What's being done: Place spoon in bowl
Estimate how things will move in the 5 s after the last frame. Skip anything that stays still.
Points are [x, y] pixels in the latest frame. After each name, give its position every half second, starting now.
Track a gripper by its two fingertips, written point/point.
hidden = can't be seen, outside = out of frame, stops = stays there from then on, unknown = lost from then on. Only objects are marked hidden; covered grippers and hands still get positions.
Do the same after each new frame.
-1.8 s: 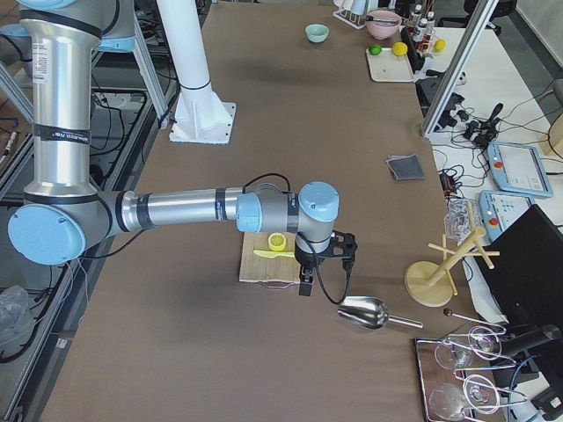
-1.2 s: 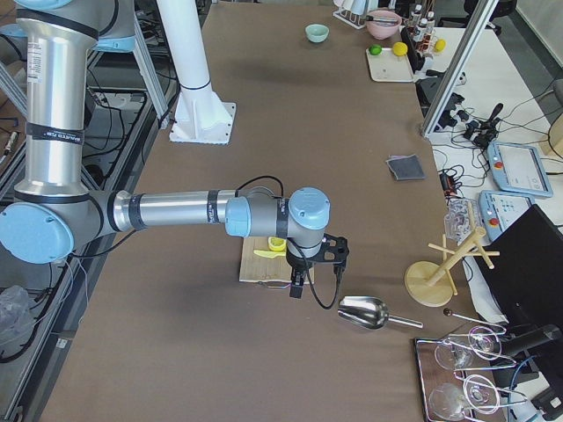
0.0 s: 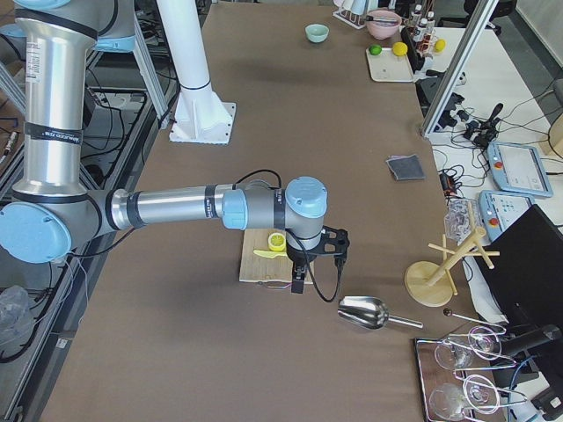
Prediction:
mint green bowl: [317, 33] [317, 33] [317, 33] [317, 33] [317, 33] [317, 33] [317, 33] [317, 33] [318, 33] [327, 33] [337, 32]
robot's left gripper: outside outside outside outside outside/[323, 3] [322, 5]/[321, 11] [317, 17]/[316, 23] [316, 23]/[315, 29] [315, 27]/[314, 30] [314, 30]/[314, 30] [333, 28]/[333, 28]
robot's right gripper: [302, 260]/[298, 289] [301, 260]/[297, 289] [303, 257]/[300, 287] [317, 239]/[317, 268] stops

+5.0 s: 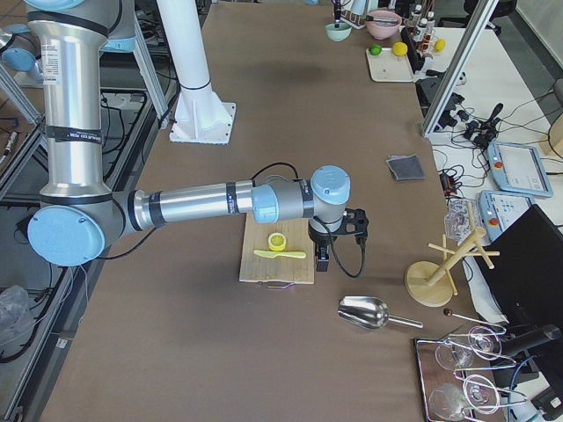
mint green bowl: [338, 32] [345, 55] [343, 80] [323, 110] [320, 112] stops
robot's left gripper: [335, 28]/[335, 28] [348, 46]/[349, 46] [337, 79]/[338, 80] [319, 104]/[319, 104] [316, 107]/[316, 107] [315, 102]/[316, 106] [320, 81]/[322, 89] [326, 74]/[327, 82] [326, 73]/[327, 81] [329, 70]/[329, 78] [329, 69]/[329, 77]
robot's right gripper: [319, 239]/[320, 267] [321, 231]/[320, 259] [320, 226]/[319, 253] [317, 203]/[314, 228] [305, 186]/[301, 209] [301, 185]/[297, 207] [297, 186]/[295, 206] [296, 194]/[295, 213] [294, 198]/[295, 216] [294, 204]/[294, 219] [294, 207]/[294, 216]

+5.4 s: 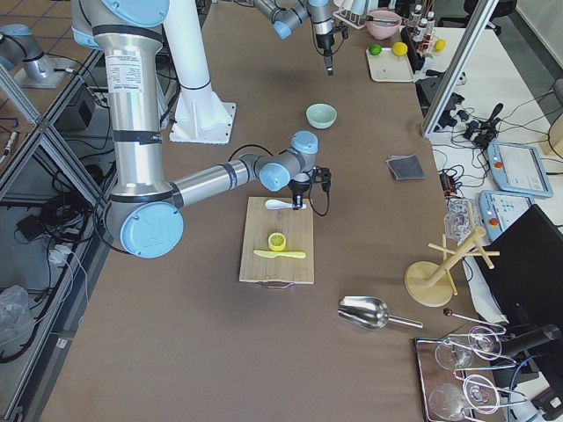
white spoon: [284, 205] [297, 178] [309, 152] [315, 134] [322, 117] [326, 107] [327, 110] [328, 113] [328, 116] [328, 116] hidden
robot's left gripper: [329, 68]/[329, 76] [333, 64]/[334, 72] [341, 49]/[341, 57] [343, 25]/[341, 34] stops
robot's right gripper: [295, 205]/[295, 208] [301, 186]/[301, 190] [321, 151]/[321, 155] [334, 120]/[334, 124] [336, 105]/[336, 108] [336, 104]/[336, 107] [336, 108]/[336, 111] [335, 109]/[336, 112] [338, 99]/[339, 111] [340, 120]/[344, 136] [330, 174]/[337, 194]

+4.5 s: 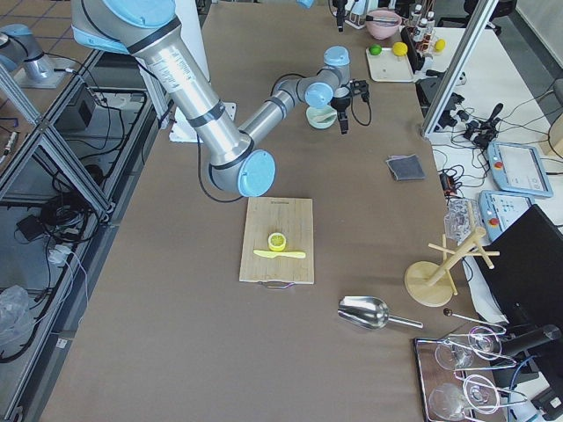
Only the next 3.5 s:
robot's left gripper: [341, 22]/[339, 32] [341, 22]/[339, 31] [341, 22]/[339, 31] [338, 5]/[335, 14] outside/[325, 1] stops
robot's right gripper: [340, 119]/[344, 135] [330, 172]/[337, 192] [329, 227]/[332, 254] [323, 264]/[325, 295] [322, 267]/[324, 298] stops

